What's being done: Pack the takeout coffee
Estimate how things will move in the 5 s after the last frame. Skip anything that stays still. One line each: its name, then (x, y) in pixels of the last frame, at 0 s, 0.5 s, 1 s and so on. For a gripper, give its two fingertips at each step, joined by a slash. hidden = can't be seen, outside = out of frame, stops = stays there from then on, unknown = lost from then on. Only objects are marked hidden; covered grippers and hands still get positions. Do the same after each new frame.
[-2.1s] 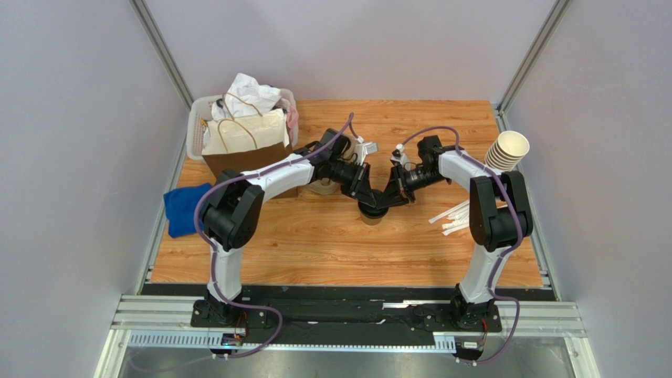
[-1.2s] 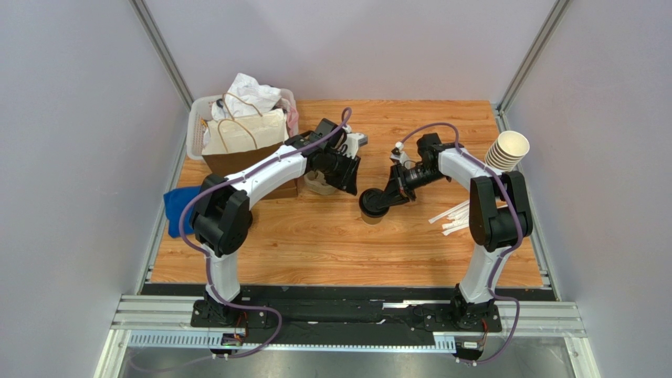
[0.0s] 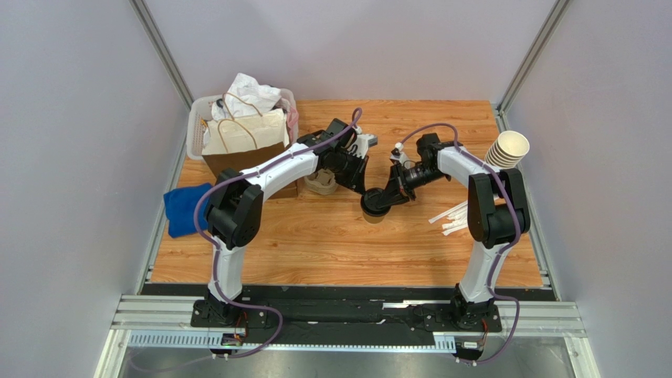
robot's right gripper: (378, 206)/(378, 206) (378, 207)/(378, 207) (377, 204)/(379, 205) (379, 191)/(383, 194) (396, 189)/(398, 190) (394, 190)/(396, 191) (394, 193)/(396, 194) (400, 191)/(402, 192) (396, 191)/(398, 192) stops

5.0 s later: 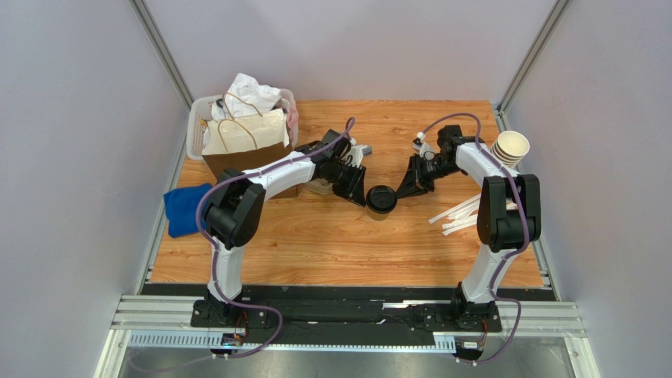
brown coffee cup with black lid: (381, 203) (377, 203) (375, 201) (371, 197) (374, 192) (380, 188) (374, 188) (391, 187) (396, 189) stops
robot's left gripper: (362, 204)/(366, 205) (366, 195)/(370, 196) (358, 199)/(366, 201) (361, 183)/(378, 196) (357, 189)/(374, 205) (356, 195)/(370, 207) (367, 154)/(384, 170) (357, 179)/(377, 195) (360, 189)/(379, 202) (371, 181)/(389, 190) (378, 182)/(391, 188)
robot's right gripper: (396, 196)/(397, 196) (395, 200)/(397, 201) (391, 197)/(398, 201) (392, 184)/(405, 188) (397, 183)/(410, 189) (400, 178)/(413, 185) (413, 162)/(426, 168) (413, 165)/(426, 171) (412, 171)/(427, 178) (410, 180)/(421, 188) (408, 190)/(413, 195)

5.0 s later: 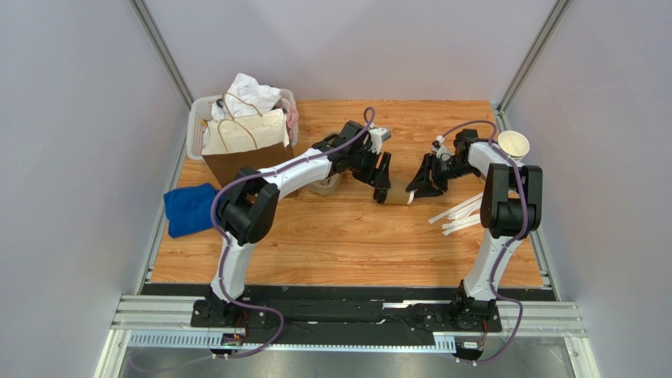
brown coffee cup with black lid: (394, 192) (394, 190) (394, 190) (392, 188) (390, 187) (390, 186) (378, 173) (379, 176) (383, 182) (385, 188) (386, 187)
robot's left gripper: (377, 181)/(391, 187) (380, 185)/(386, 187) (378, 183)/(383, 187) (378, 180)/(386, 185) (375, 181)/(382, 185) (378, 181)/(379, 182) (365, 167)/(367, 169) (372, 176)/(372, 178) (379, 185)/(378, 192) (379, 189)/(377, 215) (371, 149)/(379, 159)
robot's right gripper: (408, 190)/(414, 195) (407, 193)/(410, 196) (405, 193)/(409, 197) (402, 194)/(406, 198) (399, 194)/(403, 198) (397, 194)/(402, 199) (400, 176)/(406, 185) (402, 176)/(409, 185) (403, 177)/(410, 186) (406, 168)/(413, 176) (406, 166)/(413, 171)

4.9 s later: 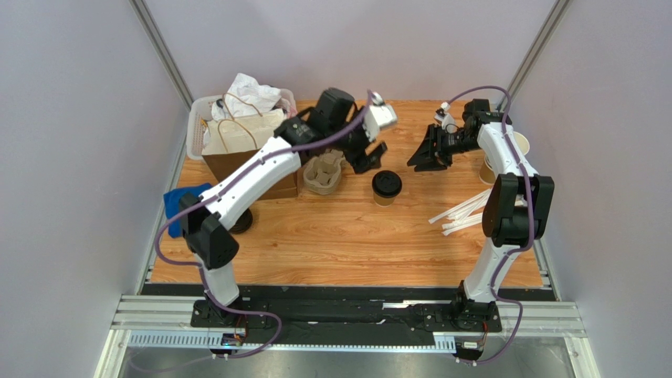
brown coffee cup with black lid: (386, 187) (386, 187) (386, 188) (386, 188) (386, 188) (385, 189) (383, 189) (382, 188) (381, 188) (382, 186) (372, 176)
robot's left gripper: (372, 146)/(382, 168) (375, 171)/(385, 177) (379, 173)/(387, 177) (380, 176)/(384, 177) (379, 176)/(384, 178) (378, 175)/(386, 179) (377, 175)/(387, 179) (375, 172)/(386, 178) (368, 161)/(383, 170) (330, 138)/(354, 154) (316, 143)/(342, 157)
robot's right gripper: (408, 164)/(415, 169) (402, 173)/(408, 177) (395, 179)/(401, 183) (396, 182)/(401, 185) (396, 183)/(400, 185) (393, 182)/(399, 185) (392, 182)/(399, 186) (390, 179)/(398, 183) (393, 183)/(411, 186) (373, 208)/(398, 205) (363, 183)/(387, 181)

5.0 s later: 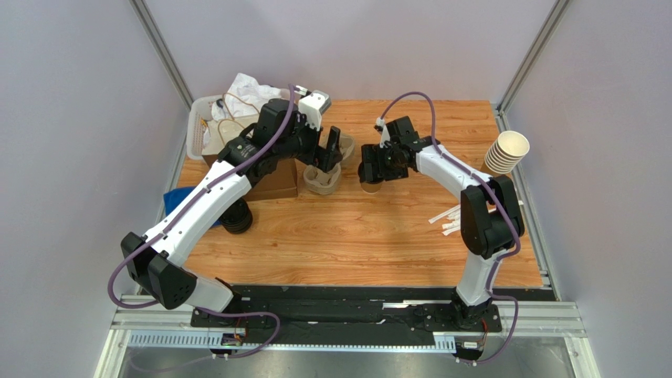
brown coffee cup with black lid: (372, 175) (373, 152) (371, 150) (371, 150) (373, 151) (383, 156) stops
robot's left gripper: (316, 143)/(342, 157) (322, 139)/(343, 154) (335, 150)/(344, 156) (337, 160)/(346, 165) stops
robot's right gripper: (363, 180)/(386, 179) (362, 159)/(385, 160) (377, 143)/(401, 144) (385, 157)/(410, 158) (386, 158)/(410, 159) (383, 158)/(407, 159) (380, 158)/(402, 160) stops

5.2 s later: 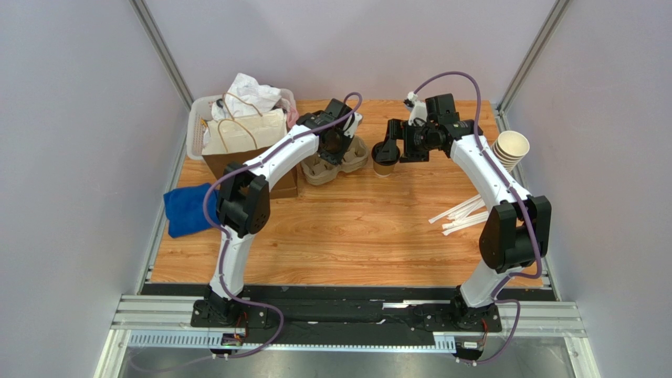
cardboard cup carrier: (335, 159) (335, 159) (335, 159) (335, 159) (329, 148) (330, 140) (360, 165) (301, 237) (293, 228) stops
robot's left gripper: (337, 164)/(337, 164) (335, 163)/(340, 165) (336, 163)/(340, 165) (337, 164)/(337, 164) (333, 151)/(333, 151) (333, 144)/(333, 144) (352, 176)/(352, 176) (294, 245)/(294, 245) (290, 228)/(297, 249) (242, 128)/(269, 159) (206, 140)/(231, 160)
robot's right gripper: (378, 158)/(401, 160) (378, 158)/(400, 160) (378, 159)/(400, 161) (378, 159)/(400, 161) (375, 161)/(397, 163) (370, 146)/(390, 150) (399, 127)/(422, 131) (401, 155)/(424, 158) (394, 159)/(416, 164) (404, 137)/(428, 135) (407, 142)/(432, 139)

